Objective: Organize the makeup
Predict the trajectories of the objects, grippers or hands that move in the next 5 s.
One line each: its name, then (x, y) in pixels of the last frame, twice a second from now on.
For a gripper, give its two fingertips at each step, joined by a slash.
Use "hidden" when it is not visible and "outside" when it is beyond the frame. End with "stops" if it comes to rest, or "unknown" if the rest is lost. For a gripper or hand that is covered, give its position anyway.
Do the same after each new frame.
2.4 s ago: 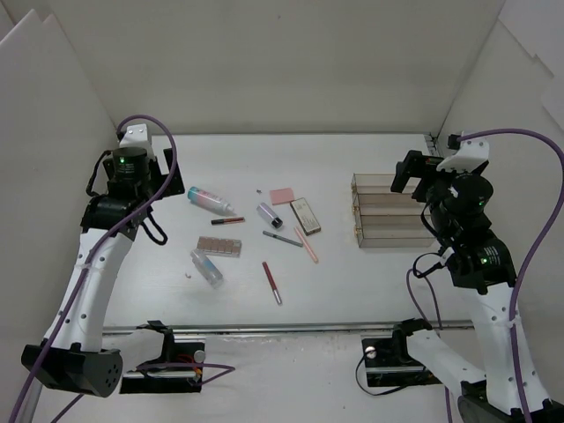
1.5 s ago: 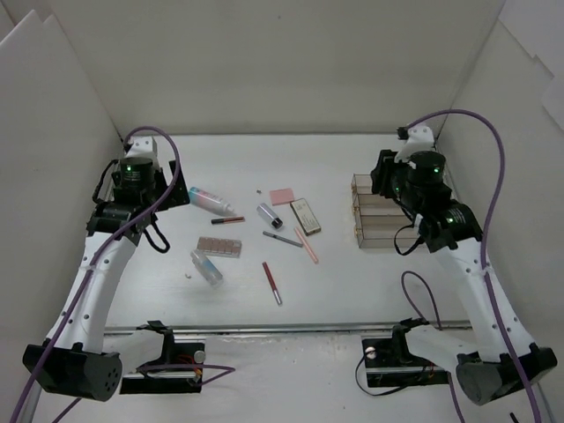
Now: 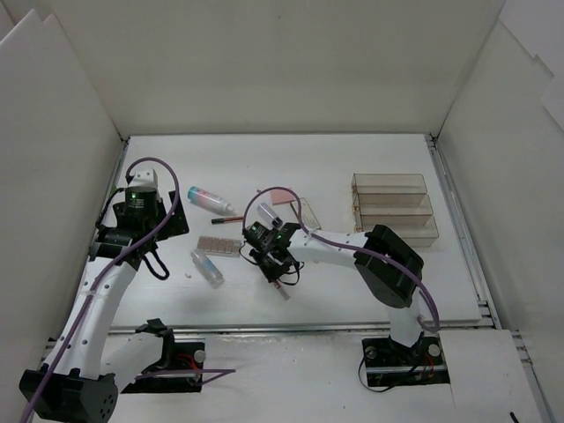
red lip gloss with silver cap: (277, 282) (302, 234) (372, 196) (399, 185) (400, 180) (392, 184) stops
slim pink makeup stick: (306, 244) (306, 244) (306, 244) (306, 244) (306, 244) (306, 244) (306, 244) (306, 244) (306, 244) (308, 236) (337, 203)
robot's left gripper: (148, 229)/(182, 222) (149, 229)/(182, 222) (150, 227)/(184, 219) (153, 225)/(186, 217) (154, 226)/(187, 219) (155, 227)/(188, 219) (159, 226)/(191, 220) (165, 222)/(197, 216) stops
robot's right gripper: (271, 281)/(273, 280) (300, 220)/(301, 220) (390, 172)/(392, 173) (405, 182)/(406, 183) (405, 175)/(405, 176) (399, 172)/(400, 183) (371, 160)/(380, 170) (309, 212)/(321, 209) (305, 243)/(314, 238) (308, 247)/(309, 247) (333, 192)/(334, 191)

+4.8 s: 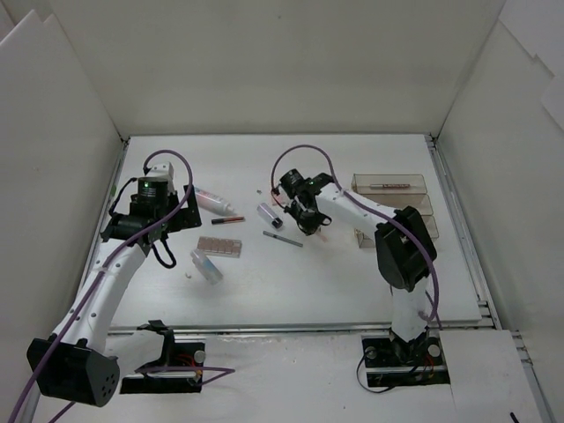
slim pink makeup stick: (311, 226) (365, 178) (371, 177) (373, 184) (375, 189) (379, 189) hidden (379, 189) stops
grey eyeliner pencil: (283, 239) (283, 239) (283, 239) (283, 239) (283, 239) (283, 239) (283, 239) (283, 239) (283, 240) (282, 241) (322, 211)
robot's right gripper: (312, 230)/(313, 229) (369, 181)/(370, 180) (384, 176)/(385, 175) (386, 174)/(386, 173) (385, 184)/(385, 182) (381, 182)/(383, 175) (334, 171)/(341, 161) (285, 231)/(288, 223) (281, 243)/(284, 237) (280, 245)/(280, 244) (318, 193)/(319, 192)

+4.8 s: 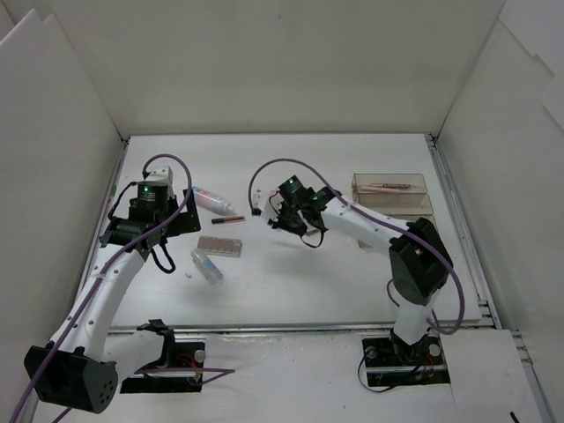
grey eyeliner pencil: (288, 229) (361, 189) (373, 187) (375, 186) hidden (384, 201) stops
lip gloss with black cap: (227, 220) (227, 220) (227, 220) (227, 220) (227, 220) (227, 220) (227, 220) (227, 220) (227, 220) (230, 223) (261, 199)
robot's left gripper: (164, 227)/(196, 221) (165, 227)/(197, 221) (165, 227)/(197, 220) (167, 227)/(199, 221) (170, 226)/(201, 221) (165, 224)/(197, 218) (149, 240)/(182, 229) (147, 251)/(180, 239) (147, 251)/(180, 239) (147, 253)/(180, 241) (150, 246)/(183, 234)
robot's right gripper: (289, 230)/(290, 230) (368, 183)/(368, 183) (385, 184)/(385, 184) (385, 182)/(386, 177) (357, 170)/(360, 164) (267, 196)/(269, 189) (236, 216)/(237, 209) (233, 223)/(235, 216) (228, 223)/(230, 216) (234, 227)/(234, 225) (267, 201)/(267, 200)

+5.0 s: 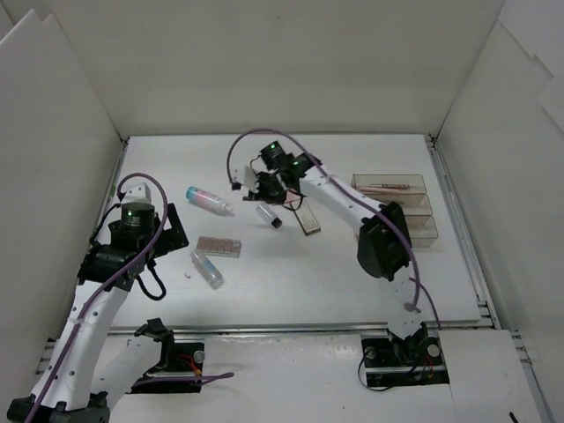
lip gloss with black cap: (260, 199) (342, 185) (374, 181) (372, 186) (376, 195) hidden hidden hidden hidden hidden (377, 198)
cream rectangular makeup case: (306, 216) (306, 216) (306, 216) (306, 216) (306, 216) (306, 216) (306, 216) (304, 217) (302, 218) (321, 205) (368, 199)
robot's left gripper: (150, 245)/(183, 234) (164, 232)/(196, 223) (168, 226)/(199, 217) (169, 224)/(201, 215) (171, 224)/(202, 215) (169, 225)/(201, 217) (167, 230)/(198, 222) (166, 231)/(197, 223) (167, 233)/(198, 225) (167, 232)/(199, 224) (173, 230)/(204, 223)
robot's right gripper: (267, 201)/(267, 200) (370, 179)/(370, 177) (383, 185)/(384, 183) (383, 185)/(385, 180) (358, 170)/(366, 161) (313, 201)/(324, 196) (302, 221)/(314, 217) (297, 219)/(310, 215) (292, 224)/(307, 220) (302, 224)/(315, 220) (362, 188)/(376, 193)

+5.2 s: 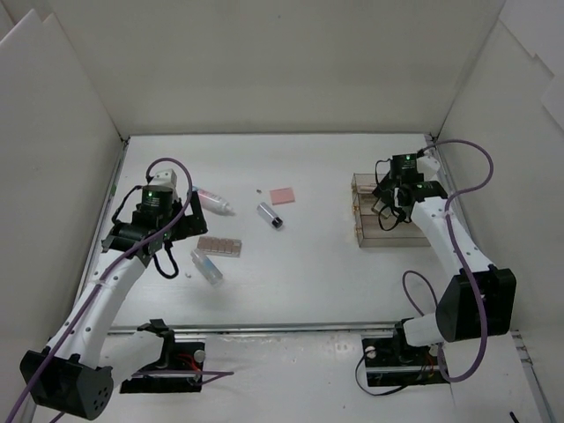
cream rectangular makeup case: (389, 199) (402, 203) (400, 201) (392, 212) stops
brown eyeshadow palette: (219, 246) (219, 246) (219, 246) (219, 246) (219, 246) (219, 246) (219, 246) (219, 245) (224, 236) (285, 193) (374, 184)
robot's left gripper: (174, 230)/(205, 223) (174, 229)/(205, 222) (171, 229)/(203, 222) (170, 230)/(202, 222) (169, 231)/(201, 224) (152, 242)/(184, 228) (143, 260)/(175, 245) (136, 266)/(169, 250) (137, 265)/(170, 249) (150, 245)/(182, 231) (172, 228)/(203, 219)
robot's right gripper: (379, 195)/(391, 204) (394, 192)/(400, 205) (393, 190)/(396, 203) (391, 185)/(394, 207) (344, 165)/(361, 175) (255, 218)/(269, 203) (219, 252)/(225, 229) (222, 258)/(227, 236) (226, 247)/(230, 235) (289, 188)/(296, 175) (379, 195)/(393, 197)

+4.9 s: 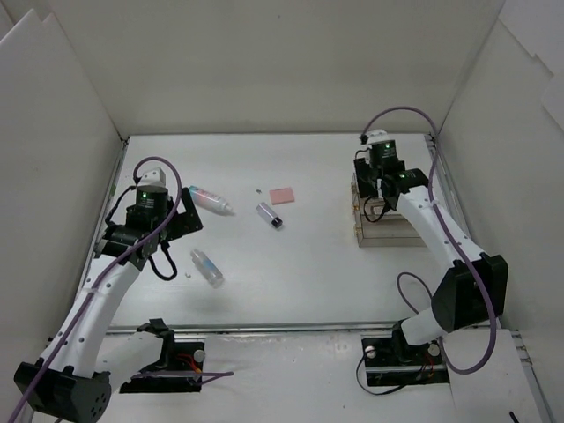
brown eyeshadow palette: (365, 182) (399, 192) (406, 199) (403, 201) (397, 208) (394, 212) stops
robot's left gripper: (168, 230)/(199, 219) (173, 226)/(205, 217) (168, 226)/(200, 217) (165, 227)/(198, 217) (167, 227)/(199, 218) (166, 228)/(198, 218) (160, 235)/(192, 224) stops
robot's right gripper: (364, 188)/(377, 185) (403, 186)/(412, 197) (397, 192)/(401, 204) (392, 188)/(396, 201) (384, 176)/(393, 194) (303, 165)/(327, 167) (270, 189)/(295, 180) (270, 200)/(294, 192) (266, 204)/(290, 195) (270, 203)/(290, 197) (284, 204)/(306, 198)

